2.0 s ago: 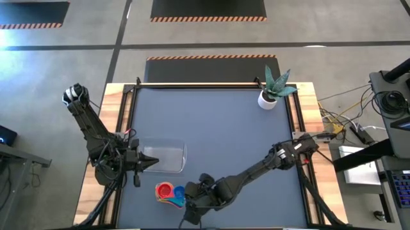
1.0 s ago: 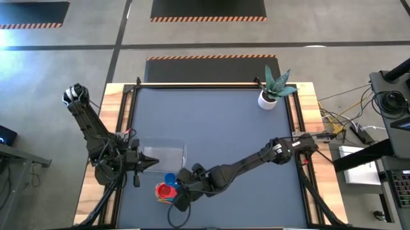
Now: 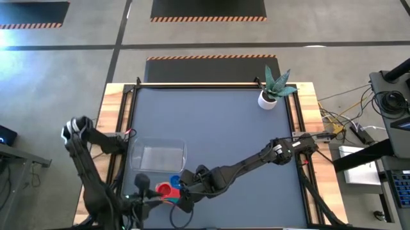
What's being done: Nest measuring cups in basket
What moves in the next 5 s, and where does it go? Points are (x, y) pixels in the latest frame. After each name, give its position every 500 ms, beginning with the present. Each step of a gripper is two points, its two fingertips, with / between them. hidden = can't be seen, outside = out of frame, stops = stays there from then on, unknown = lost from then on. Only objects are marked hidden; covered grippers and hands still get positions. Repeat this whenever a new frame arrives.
blue measuring cup: (179, 183) (179, 183) (179, 183) (178, 184) (178, 184) (176, 185) (173, 187) (171, 189) stops
robot's left gripper: (163, 196)/(163, 201) (164, 187)/(163, 195) (172, 187)/(170, 195) (176, 185)/(173, 193) (173, 185)/(172, 188) (171, 189)/(171, 189) (166, 192)/(166, 192) (162, 195)/(162, 195) (160, 197)/(160, 197) (160, 198)/(159, 200) (160, 199)/(158, 206)
robot's right gripper: (183, 191)/(187, 186) (183, 192)/(187, 187) (183, 192)/(187, 187) (184, 193)/(187, 188) (184, 193)/(187, 187) (182, 193)/(185, 186) (182, 196)/(186, 187) (186, 199)/(190, 190) (187, 199)/(191, 190) (187, 199)/(191, 190) (186, 194)/(190, 185)

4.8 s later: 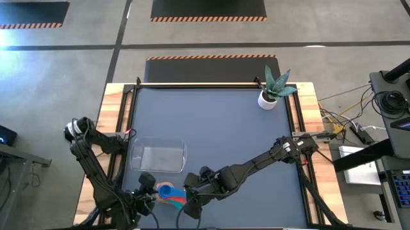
robot's left gripper: (158, 192)/(156, 198) (162, 214)/(160, 220) (170, 208)/(170, 211) (174, 201)/(174, 204) (172, 207)/(171, 210) (170, 206)/(167, 215) (181, 207)/(174, 218) (184, 199)/(178, 210) (183, 194)/(176, 205) (183, 195)/(179, 201) (181, 195)/(178, 200)
robot's right gripper: (187, 199)/(191, 190) (186, 194)/(191, 185) (188, 185)/(193, 177) (183, 194)/(187, 186) (190, 200)/(194, 192) (199, 205)/(202, 196) (208, 209)/(212, 200) (209, 211)/(213, 202) (208, 210)/(213, 201) stops

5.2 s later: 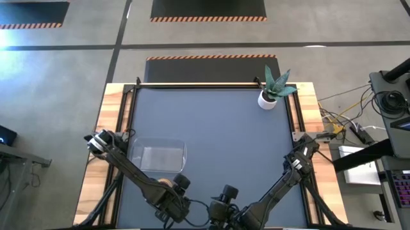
blue measuring cup: (168, 190) (162, 180) (160, 168) (159, 156) (157, 146) (156, 148) (157, 151) stops
stack of colorful measuring cups: (168, 190) (162, 180) (160, 169) (159, 158) (158, 150) (157, 153) (155, 156) stops
robot's left gripper: (180, 195)/(177, 200) (178, 189)/(175, 194) (175, 152)/(173, 158) (173, 141)/(172, 146) (173, 145)/(173, 149) (172, 146)/(172, 150) (172, 146)/(172, 149) (173, 146)/(173, 151) (157, 141)/(156, 147) (150, 140)/(150, 142) (142, 131)/(142, 133)
robot's right gripper: (208, 208)/(212, 198) (209, 207)/(213, 198) (209, 208)/(213, 199) (208, 207)/(212, 197) (208, 207)/(212, 197) (209, 209)/(213, 199) (208, 206)/(211, 196) (208, 206)/(212, 197) (207, 205)/(211, 195) (214, 188)/(215, 184) (237, 163)/(237, 163)

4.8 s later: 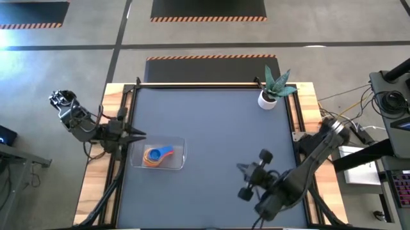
robot's left gripper: (146, 135)/(146, 137) (139, 135)/(139, 137) (133, 122)/(133, 124) (137, 128)/(137, 130) (145, 139)/(145, 141) (147, 146)/(146, 148) (149, 151)/(148, 153) stops
robot's right gripper: (236, 166)/(236, 166) (227, 168)/(227, 168) (249, 139)/(248, 139) (265, 132)/(265, 132) (266, 133)/(266, 133) (266, 129)/(266, 129) (264, 129)/(264, 129) (267, 128)/(267, 128) (266, 136)/(266, 136) stops

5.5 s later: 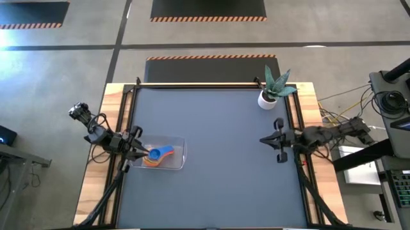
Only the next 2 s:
robot's right gripper: (260, 141)/(260, 141) (259, 128)/(259, 128) (260, 123)/(260, 123) stops

